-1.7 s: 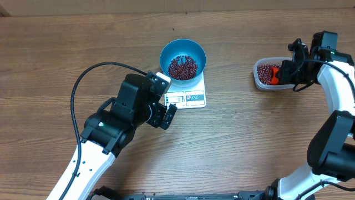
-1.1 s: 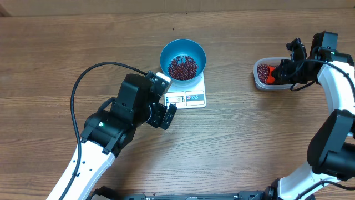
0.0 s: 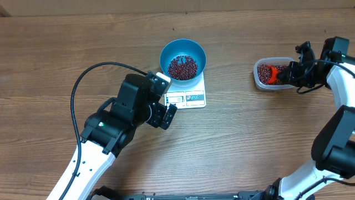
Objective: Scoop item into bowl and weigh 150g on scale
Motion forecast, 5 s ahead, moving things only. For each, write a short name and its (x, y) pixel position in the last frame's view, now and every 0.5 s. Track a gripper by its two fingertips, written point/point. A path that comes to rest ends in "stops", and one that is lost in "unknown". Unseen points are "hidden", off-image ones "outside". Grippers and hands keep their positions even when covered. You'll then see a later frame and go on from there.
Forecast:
orange measuring scoop: (274, 74) (274, 74) (274, 74) (273, 74) (274, 73) (279, 71) (279, 67) (277, 64) (261, 58) (241, 51) (222, 45)
robot's right gripper: (275, 76)/(275, 76) (271, 81)/(271, 81) (273, 81)/(273, 81) (273, 79)/(273, 79) (277, 79)/(277, 79) (282, 79)/(282, 79) (282, 76)/(282, 76) (282, 73)/(282, 73) (269, 67)/(269, 67) (245, 61)/(245, 61) (229, 51)/(229, 51)

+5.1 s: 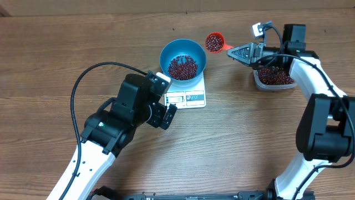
orange measuring scoop: (218, 44) (208, 44) (199, 44) (195, 47) (194, 50) (192, 54) (191, 55) (191, 54) (191, 53) (189, 52) (188, 52)
robot's right gripper: (226, 51)/(226, 51) (213, 49)/(213, 49) (209, 50)/(209, 50) (206, 53)/(206, 53) (205, 55)/(205, 55) (202, 61)/(202, 61) (199, 61)/(199, 61) (197, 61)/(197, 61) (197, 59)/(197, 59) stops

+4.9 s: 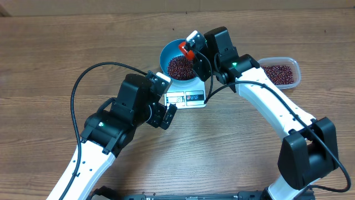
orange measuring scoop: (188, 52) (188, 52) (188, 53) (191, 50) (199, 38) hidden hidden hidden hidden hidden (282, 65)
robot's right gripper: (196, 58)/(196, 58) (195, 59)/(195, 59) (195, 62)/(195, 62) (197, 57)/(197, 57) (228, 57)/(228, 57) (267, 66)/(267, 66) (291, 72)/(291, 72) (282, 75)/(282, 75) (281, 75)/(281, 75) (279, 78)/(279, 78) (275, 76)/(275, 76)

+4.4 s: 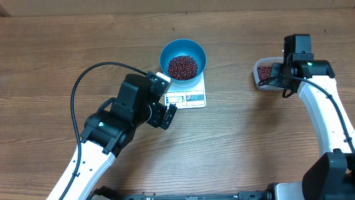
orange measuring scoop: hidden (282, 65) (281, 64) hidden hidden hidden hidden hidden hidden (276, 79) (277, 79)
robot's right gripper: (280, 79)/(280, 79) (276, 77)/(276, 77) (274, 76)/(274, 76) (271, 79)/(273, 79) (271, 77)/(273, 78) (272, 77)/(273, 77) (271, 77)/(274, 77) (275, 75)/(277, 75) stops

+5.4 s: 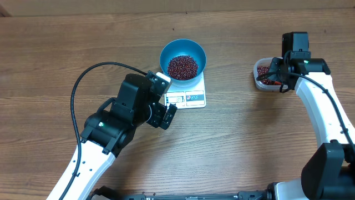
orange measuring scoop: (278, 78) (282, 78) hidden hidden (277, 77) (274, 76) (272, 76) (273, 75) (276, 74) (278, 70) (271, 63)
robot's right gripper: (280, 74)/(280, 74) (283, 76)/(284, 76) (279, 78)/(279, 78) (272, 79)/(272, 79) (274, 79)/(274, 79) (272, 77)/(272, 77) (268, 78)/(268, 78) (271, 77)/(271, 77) (279, 76)/(279, 76) (287, 75)/(287, 75) (284, 68)/(284, 68)

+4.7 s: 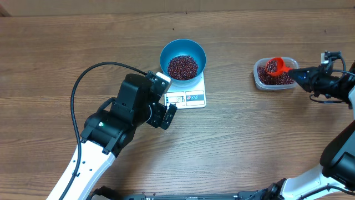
orange measuring scoop: (278, 67) (267, 61) (229, 56) (211, 49) (199, 47) (201, 51) (197, 52) (195, 52) (192, 51) (192, 46) (230, 51)
robot's right gripper: (286, 72)/(286, 72) (276, 67)/(276, 67) (242, 60)/(242, 60) (224, 51)/(224, 51) (212, 49)/(212, 49) (211, 54)/(211, 54) (205, 55)/(205, 55) (196, 59)/(196, 59) (197, 58)/(197, 58) (198, 53)/(198, 53) (232, 61)/(232, 61)

